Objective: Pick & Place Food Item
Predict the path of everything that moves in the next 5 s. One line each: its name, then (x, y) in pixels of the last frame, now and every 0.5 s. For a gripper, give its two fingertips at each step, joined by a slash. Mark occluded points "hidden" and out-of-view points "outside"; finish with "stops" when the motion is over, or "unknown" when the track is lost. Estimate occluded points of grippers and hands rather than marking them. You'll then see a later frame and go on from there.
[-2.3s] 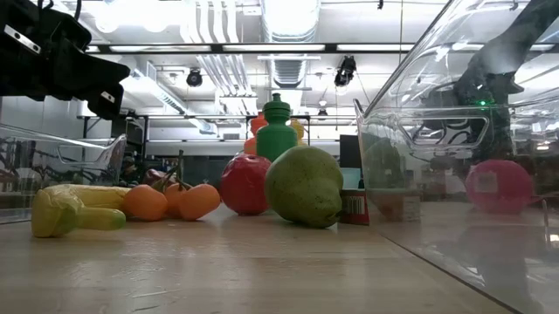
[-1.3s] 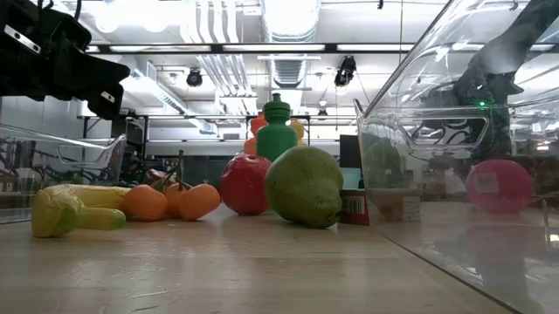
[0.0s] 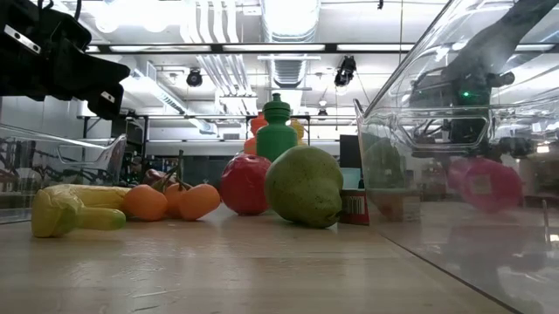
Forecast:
pink water bottle: (486, 184) (481, 183) (451, 162) (412, 127) (384, 123) (356, 118) (328, 113) (315, 131) (314, 145) (313, 148) (312, 152)
robot's right gripper: (452, 188)/(474, 189) (444, 182)/(465, 183) (416, 152)/(435, 153) (383, 106)/(400, 109) (349, 71)/(364, 77) (318, 68)/(332, 72) (302, 74)/(317, 79) (293, 86)/(307, 91) (292, 95)/(306, 100) (287, 98)/(301, 101) (286, 98)/(293, 101)

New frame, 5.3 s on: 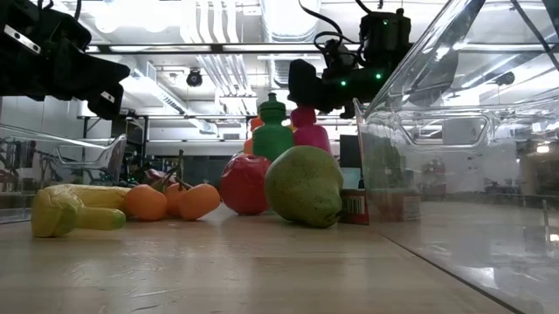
pink water bottle: (311, 154) (312, 154) (315, 154) (320, 154) stops
robot's right gripper: (288, 99)/(291, 100) (288, 97)/(290, 98) (298, 98)/(303, 100) (298, 95)/(302, 97) (301, 77)/(305, 80) (315, 41)/(320, 43) (345, 44)/(349, 48) (368, 56)/(372, 61) (375, 52)/(380, 58) (369, 43)/(384, 64) (376, 62)/(399, 86)

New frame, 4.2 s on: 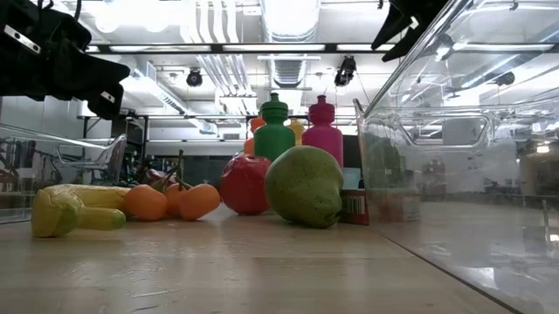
robot's right gripper: (372, 50)/(381, 60) (371, 45)/(390, 71) (365, 70)/(390, 94) (360, 58)/(384, 89) (342, 38)/(368, 77) (277, 47)/(320, 88) (258, 112)/(312, 131) (281, 147)/(332, 156) (277, 176)/(328, 183) stops

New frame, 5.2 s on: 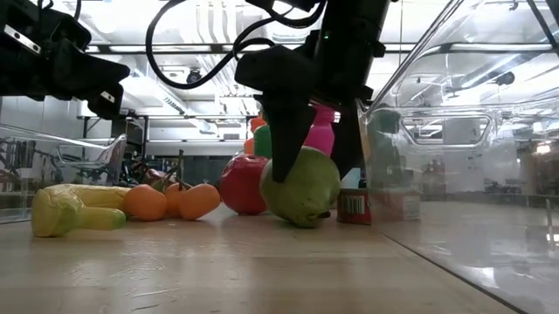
green pear: (300, 187) (299, 183) (310, 128) (357, 62) (439, 27) (486, 81) (507, 127) (507, 136) (502, 137) (503, 156) (513, 174)
robot's right gripper: (282, 177)/(328, 184) (283, 176)/(326, 182) (290, 122)/(330, 137) (335, 32)/(370, 62) (422, 6)/(460, 41) (479, 53)/(529, 92) (496, 115)/(557, 145) (487, 116)/(548, 146) (478, 116)/(537, 146) (468, 104)/(539, 143) (468, 103)/(543, 144)

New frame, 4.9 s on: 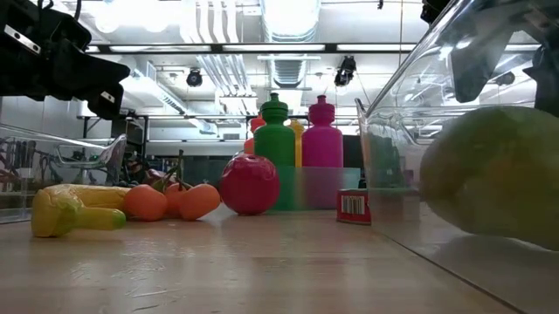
green pear: (505, 174) (538, 173) (549, 173) (552, 172) (557, 172) stops
robot's right gripper: (468, 103)/(543, 144) (420, 43)/(486, 100) outside/(373, 15) outside outside outside outside outside outside/(299, 14) (234, 47)/(278, 81) (232, 68)/(281, 103)

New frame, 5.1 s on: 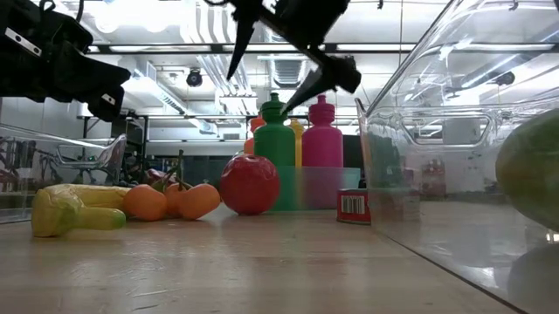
red apple: (249, 185) (249, 185) (247, 185) (247, 185) (260, 185) (269, 185) stops
robot's right gripper: (231, 78)/(281, 111) (221, 124)/(274, 157) (225, 137)/(275, 166) (227, 162)/(278, 189) (233, 170)/(287, 194) (242, 174)/(299, 195) (245, 169)/(299, 188) stops

